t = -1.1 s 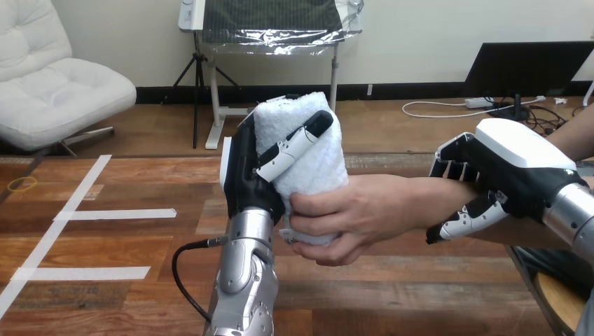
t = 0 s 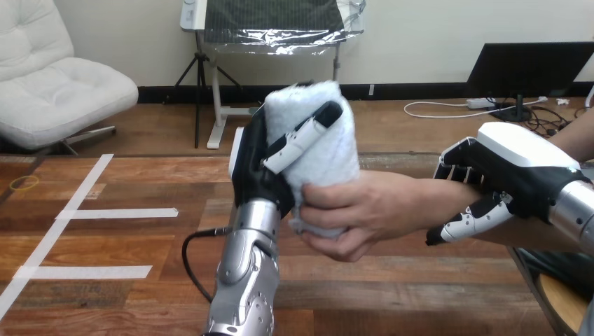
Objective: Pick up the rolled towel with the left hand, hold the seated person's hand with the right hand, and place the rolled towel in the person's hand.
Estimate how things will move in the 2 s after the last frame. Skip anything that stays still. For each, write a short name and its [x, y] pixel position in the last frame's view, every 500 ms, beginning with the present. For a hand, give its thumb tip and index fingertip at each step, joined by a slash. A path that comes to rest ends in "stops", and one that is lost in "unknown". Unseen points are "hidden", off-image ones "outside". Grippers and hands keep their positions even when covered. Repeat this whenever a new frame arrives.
rolled light blue towel: [313, 158] [333, 134] [346, 127] [350, 128] [353, 125]
left robot hand: [336, 107]/[308, 84] [325, 57]/[329, 39] [308, 32]/[339, 17] [277, 22]/[329, 4] [249, 32]/[301, 10]
right robot hand: [427, 239]/[436, 178] [421, 237]/[432, 172] [414, 230]/[427, 171] [414, 217]/[421, 164] [417, 196]/[422, 134]
human hand: [336, 176]/[303, 191] [353, 160]/[319, 166] [363, 156]/[327, 162] [366, 158]/[331, 162] [369, 157]/[333, 159]

